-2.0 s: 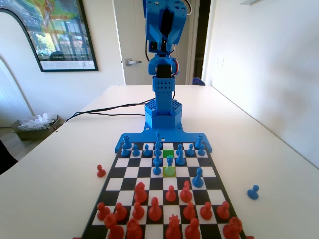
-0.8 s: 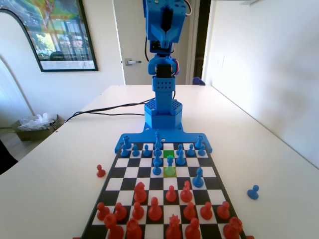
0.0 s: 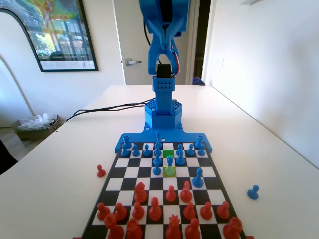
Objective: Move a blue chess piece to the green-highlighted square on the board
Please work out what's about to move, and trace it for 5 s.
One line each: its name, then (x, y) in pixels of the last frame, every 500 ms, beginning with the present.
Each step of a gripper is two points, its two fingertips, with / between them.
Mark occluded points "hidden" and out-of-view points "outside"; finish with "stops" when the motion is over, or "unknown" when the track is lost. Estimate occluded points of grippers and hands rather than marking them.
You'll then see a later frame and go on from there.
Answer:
blue chess queen: (170, 166) (170, 166) (170, 166) (170, 166) (170, 166) (170, 166) (170, 166) (170, 166) (170, 166) (171, 163) (173, 157)
gripper: (163, 73)/(163, 73) (163, 107)/(164, 107) (166, 125)/(166, 126) (165, 147)/(169, 151) (165, 157)/(168, 160) (167, 159)/(171, 163) (170, 164)/(173, 168) (169, 167)/(172, 171) (167, 170)/(170, 174) (168, 171)/(170, 173) (168, 167)/(170, 169)

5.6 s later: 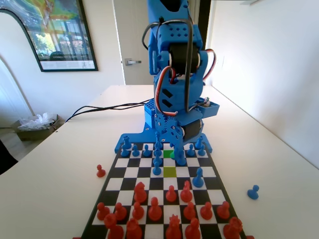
blue chess queen: (175, 151) (170, 148) stops
gripper: (172, 153)/(174, 155) (166, 149)/(168, 151) (166, 149)/(167, 151) (167, 151)/(169, 153) (167, 151)/(168, 152) (166, 151)/(169, 154) (166, 150)/(170, 155) (164, 147)/(167, 150) (164, 134)/(164, 134) (171, 92)/(171, 93) (165, 38)/(165, 38)

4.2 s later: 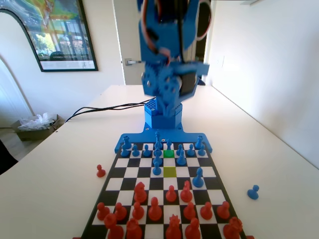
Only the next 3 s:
gripper: (168, 121)/(168, 121) (170, 66)/(171, 66) (161, 32)/(162, 32) (159, 56)/(159, 56) (160, 61)/(161, 61) stops

